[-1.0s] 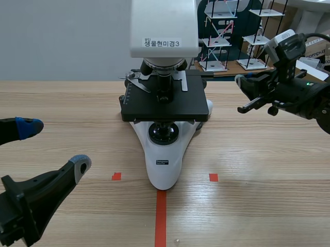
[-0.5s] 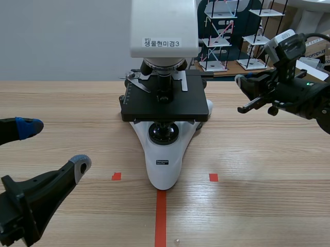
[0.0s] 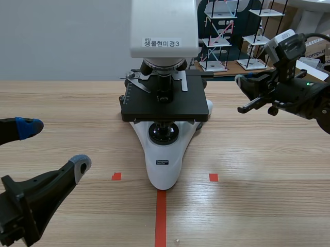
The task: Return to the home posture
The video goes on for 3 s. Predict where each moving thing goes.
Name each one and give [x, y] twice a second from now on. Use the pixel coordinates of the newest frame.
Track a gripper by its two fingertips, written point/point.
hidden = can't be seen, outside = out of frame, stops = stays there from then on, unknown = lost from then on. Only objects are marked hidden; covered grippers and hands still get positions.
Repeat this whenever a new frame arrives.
robot's right gripper: [244, 79]/[244, 79] [250, 89]/[264, 82] [240, 114]/[283, 91] [234, 155]/[282, 124] [240, 167]/[288, 134] stops

